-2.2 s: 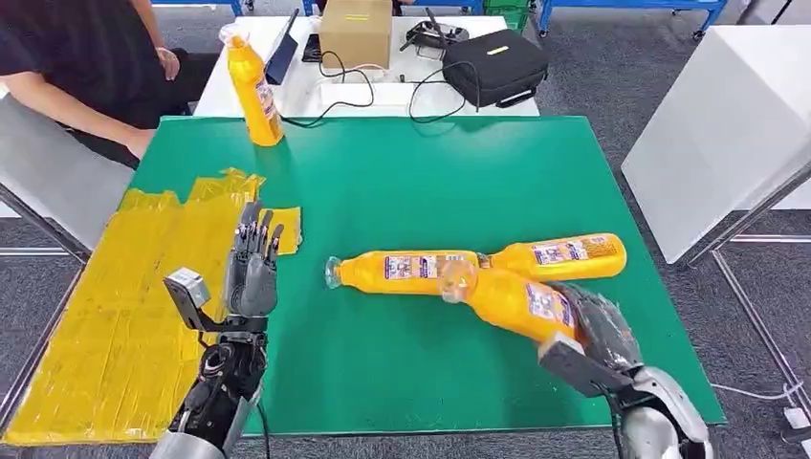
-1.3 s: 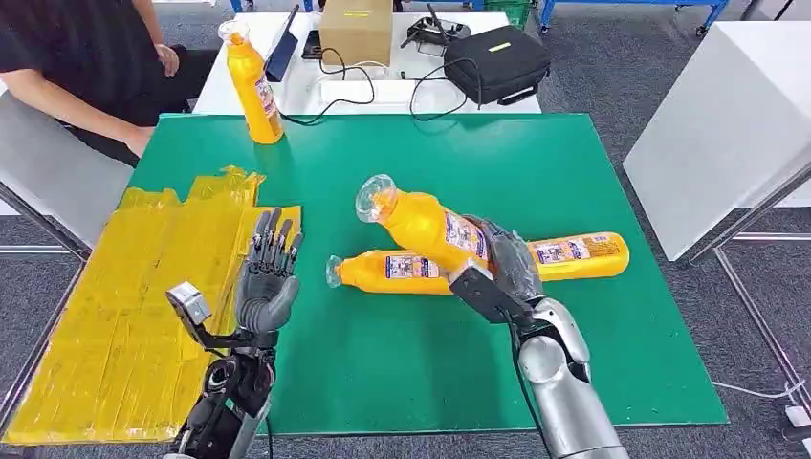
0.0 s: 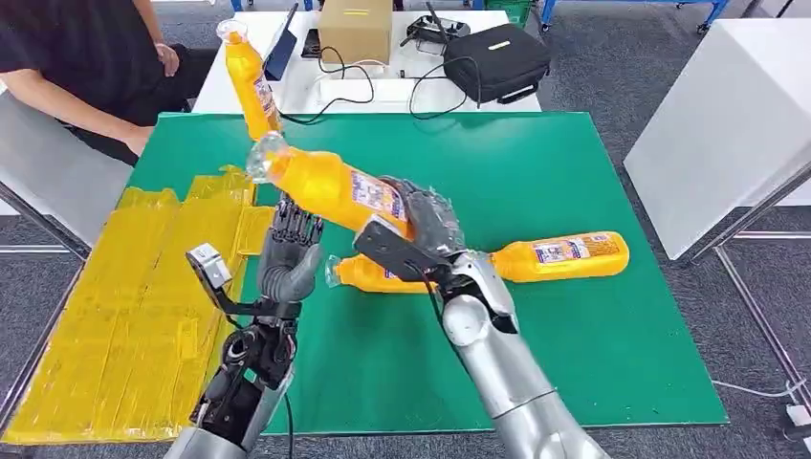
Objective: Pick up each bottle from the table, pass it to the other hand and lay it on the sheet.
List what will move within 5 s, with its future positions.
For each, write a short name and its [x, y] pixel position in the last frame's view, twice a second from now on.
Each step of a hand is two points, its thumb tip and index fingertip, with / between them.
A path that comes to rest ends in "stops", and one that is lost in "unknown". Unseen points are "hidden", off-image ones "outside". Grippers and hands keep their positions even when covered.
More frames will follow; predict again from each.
orange juice bottle: [337, 193] [284, 203] [254, 229] [249, 235] [249, 236] [251, 241] [253, 247] [248, 247] [259, 266] [273, 261] [264, 251]
left robot hand: [316, 246]/[322, 207] [308, 241]/[313, 181] [290, 253]/[306, 206] [291, 252]/[299, 211] [296, 248]/[294, 211] [283, 259]/[275, 211] [252, 281]/[246, 211] [257, 270]/[256, 215] [255, 281]/[248, 228] [198, 262]/[176, 206] [156, 252]/[131, 189]
right robot hand: [383, 227]/[381, 179] [322, 236]/[326, 194] [299, 258]/[305, 216] [298, 270]/[301, 220] [303, 281]/[301, 220] [331, 277]/[333, 209] [388, 256]/[401, 188] [410, 242]/[417, 180] [405, 222]/[411, 169] [411, 252]/[427, 210] [416, 278]/[435, 239]
human hand on the left: [158, 129]/[153, 150] [157, 127]/[152, 147] [159, 123]/[162, 140] [158, 124]/[159, 142] [157, 126]/[154, 147] [156, 128]/[151, 150] [156, 128]/[151, 150] [156, 128]/[151, 150] [156, 128]/[151, 149] [161, 101]/[168, 119] [192, 131]/[191, 152]

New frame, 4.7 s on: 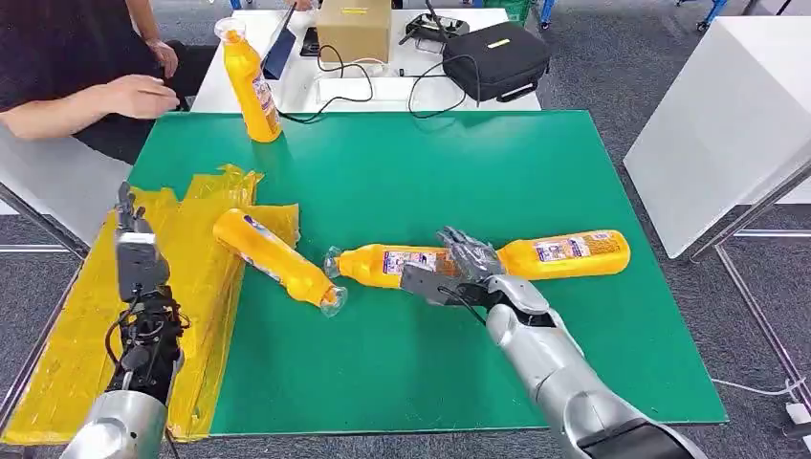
orange juice bottle: [276, 259] [256, 245] [197, 185] [182, 107] [202, 79] [214, 80] stops
orange juice bottle: [405, 268] [397, 268] [380, 271] [372, 272] [372, 243] [371, 199] [324, 212] [281, 242] [276, 247] [273, 250] [262, 244]
left robot hand: [157, 246]/[129, 190] [155, 256]/[133, 188] [144, 256]/[136, 187] [166, 252]/[168, 197] [207, 257]/[216, 216] [243, 266]/[261, 236] [299, 270]/[319, 246] [291, 247]/[317, 228] [287, 251]/[308, 232] [286, 253]/[300, 233] [284, 251]/[281, 220]
right robot hand: [416, 270]/[438, 233] [417, 284]/[432, 243] [405, 295]/[417, 255] [399, 298]/[410, 260] [402, 277]/[412, 237] [405, 245]/[416, 199] [367, 259]/[373, 216] [323, 289]/[333, 250] [316, 293]/[327, 253] [309, 297]/[321, 253] [325, 293]/[340, 232]
human hand on the left: [165, 82]/[179, 100] [210, 164]/[199, 187] [170, 152]/[168, 184] [175, 116]/[194, 136] [183, 111]/[202, 119] [147, 110]/[158, 115] [156, 123]/[152, 145] [158, 119]/[156, 138] [158, 119]/[156, 138] [158, 121]/[155, 140] [156, 126]/[151, 148]

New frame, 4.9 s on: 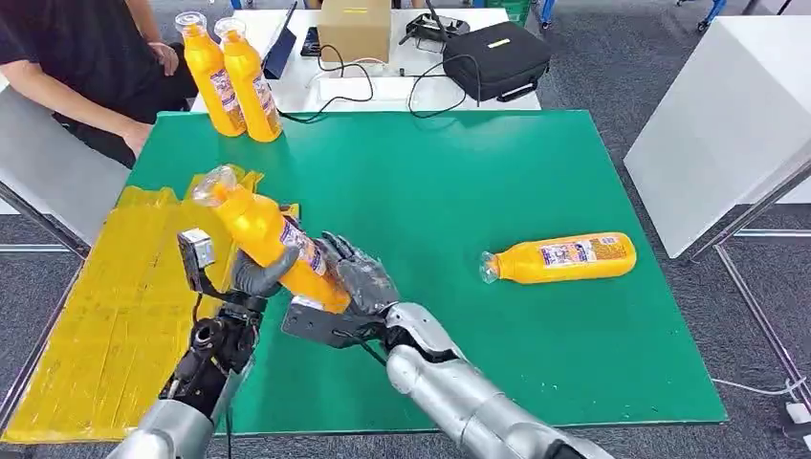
orange juice bottle: [276, 243] [207, 246] [201, 255] [212, 267] [208, 253] [193, 222] [174, 179] [151, 99] [166, 86] stops
orange juice bottle: [561, 259] [561, 259] [561, 259] [561, 259] [561, 259] [561, 259] [561, 259] [559, 258] [546, 258] [525, 263] [520, 267]
left robot hand: [297, 250]/[295, 222] [235, 258]/[223, 212] [221, 267]/[212, 219] [219, 277]/[215, 230] [208, 275]/[210, 228] [192, 265]/[199, 218] [178, 257]/[190, 209] [176, 258]/[189, 210] [175, 258]/[189, 210] [174, 256]/[188, 207] [175, 253]/[189, 203]
right robot hand: [302, 301]/[316, 240] [420, 262]/[436, 201] [467, 255]/[484, 192] [496, 256]/[515, 191] [533, 259]/[557, 200] [574, 264]/[607, 216] [604, 266]/[641, 228] [587, 259]/[614, 225] [566, 268]/[583, 231] [549, 275]/[561, 240] [546, 281]/[558, 249]
human hand on the left: [156, 127]/[151, 148] [157, 125]/[152, 145] [157, 135]/[156, 158] [157, 149]/[161, 175] [159, 161]/[158, 190] [163, 171]/[149, 206] [163, 169]/[147, 206] [152, 126]/[164, 150] [155, 107]/[148, 125] [161, 129]/[157, 147] [163, 133]/[158, 150]

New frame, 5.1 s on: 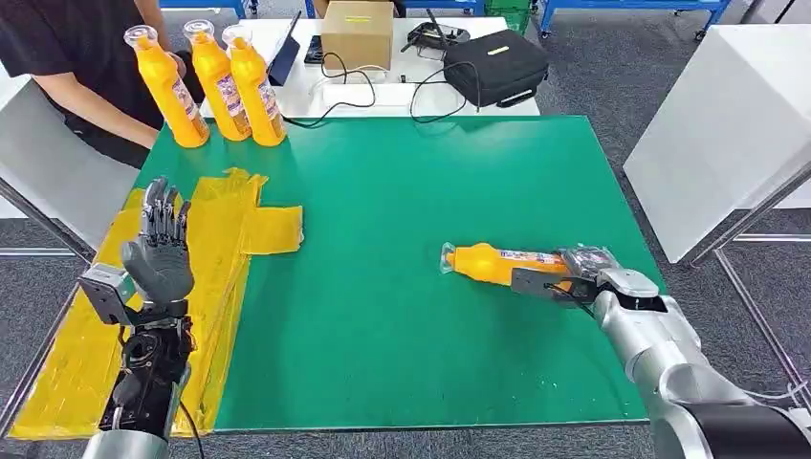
orange juice bottle: [520, 268] [507, 264] [443, 242] [379, 219] [350, 220] [343, 236] [341, 235] [340, 237] [314, 233] [288, 230] [200, 270]
left robot hand: [175, 252]/[189, 203] [179, 256]/[193, 208] [234, 258]/[254, 219] [290, 259]/[316, 229] [322, 247]/[337, 213] [340, 226]/[329, 179] [348, 236]/[341, 181] [347, 245]/[350, 193] [332, 243]/[312, 200] [318, 242]/[275, 206] [238, 302]/[218, 235]
right robot hand: [545, 282]/[558, 250] [536, 280]/[546, 252] [476, 267]/[485, 236] [416, 254]/[425, 220] [382, 259]/[394, 226] [365, 276]/[383, 249] [362, 273]/[379, 242] [361, 274]/[379, 243] [364, 273]/[379, 236] [366, 273]/[380, 229] [451, 236]/[468, 171]

